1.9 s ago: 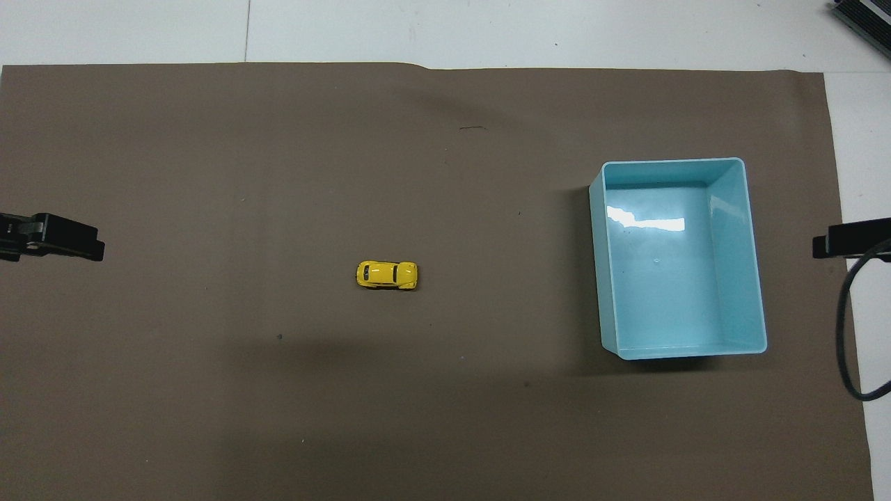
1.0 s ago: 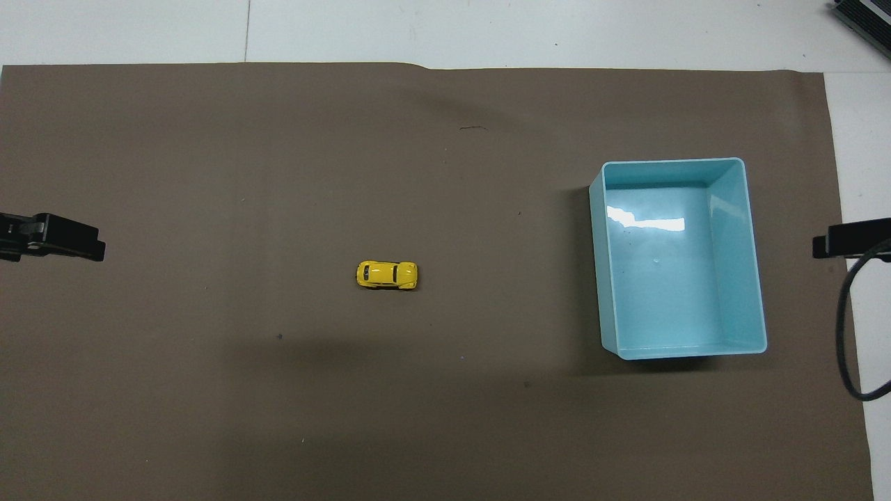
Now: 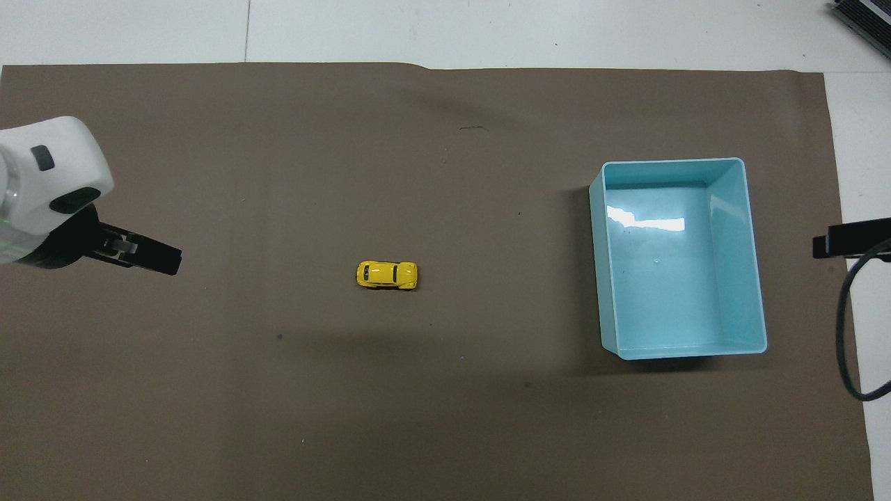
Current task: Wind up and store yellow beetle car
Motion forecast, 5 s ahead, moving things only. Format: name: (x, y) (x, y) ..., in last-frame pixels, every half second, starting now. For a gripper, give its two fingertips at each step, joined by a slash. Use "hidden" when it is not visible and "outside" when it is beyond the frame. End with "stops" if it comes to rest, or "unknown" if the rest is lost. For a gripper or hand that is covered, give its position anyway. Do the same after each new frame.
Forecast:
robot's left gripper: (180, 264)/(110, 244) (236, 267)/(178, 232) (291, 271)/(247, 227) (344, 277)/(315, 228) (362, 280)/(350, 228) (382, 294)/(375, 243) (390, 302)/(387, 253) (388, 292)/(386, 260) (386, 286)/(385, 263) (382, 285)/(380, 262) (375, 284)/(373, 261)

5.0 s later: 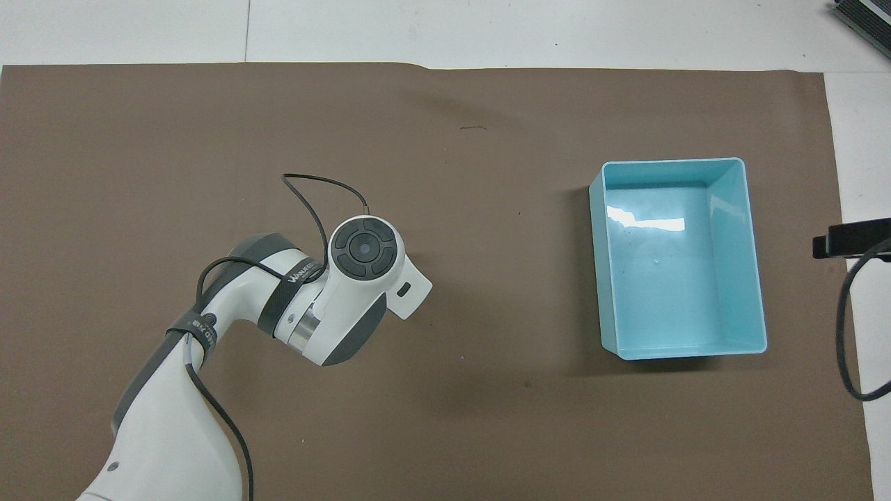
yellow beetle toy car: hidden hidden hidden hidden hidden (288, 257) (313, 258) (413, 260) (521, 259) (565, 260) (565, 260)
robot's left gripper: (375, 284)/(373, 261) (363, 283)/(362, 260) (341, 280)/(341, 257) (320, 275)/(319, 253) (295, 269)/(295, 246) (286, 267)/(286, 244) (274, 256)/(272, 206) (222, 222)/(199, 170) (181, 204)/(128, 169) (152, 190)/(85, 187) (106, 212)/(29, 217)

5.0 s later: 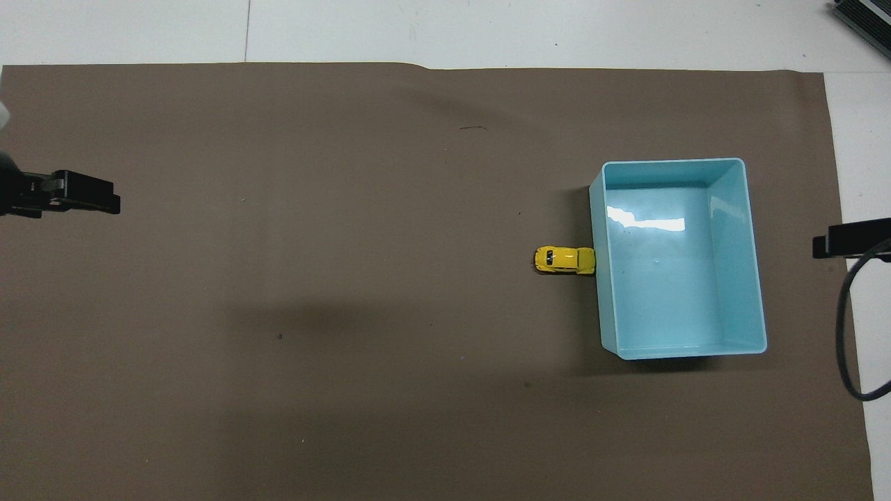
yellow beetle toy car: (565, 260) (565, 260) (565, 260) (565, 260) (565, 260) (565, 260) (565, 260) (565, 260) (561, 251) (559, 234) (673, 242)
robot's left gripper: (106, 211)/(30, 216) (89, 239)/(9, 244) stops
robot's right gripper: outside/(825, 247) outside/(825, 247) outside/(825, 254) (826, 255)/(758, 304) (687, 209)/(670, 282) (592, 222)/(584, 281) (579, 236)/(577, 289) (566, 238)/(566, 285) (564, 242)/(564, 266) (561, 218)/(559, 247) (693, 232)/(694, 262)

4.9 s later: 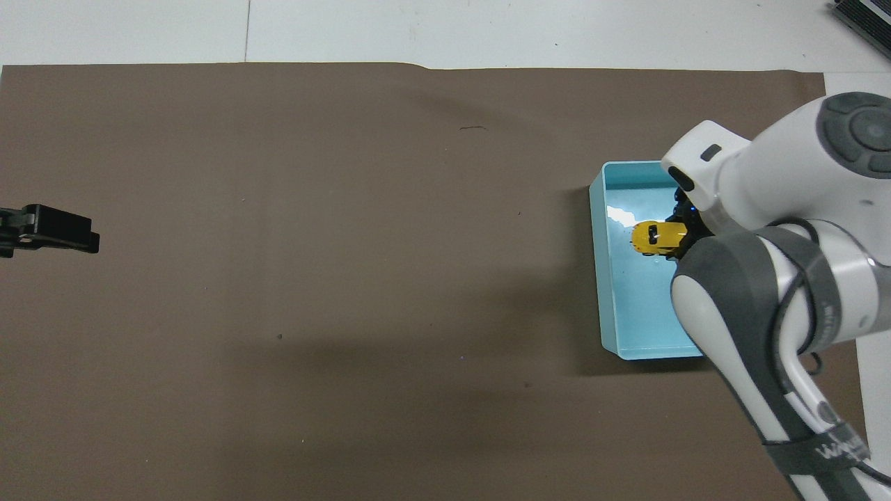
yellow beetle toy car: (668, 238) (697, 263) (678, 266) (661, 270) stops
robot's right gripper: (681, 226)/(682, 257) (698, 251)/(700, 279) (667, 255)/(669, 281) (656, 260)/(659, 284) (660, 242)/(665, 290) (693, 213)/(692, 268) (731, 212)/(704, 266) (749, 242)/(691, 275) (767, 235)/(700, 248) (795, 205)/(725, 214) (785, 203)/(714, 213)

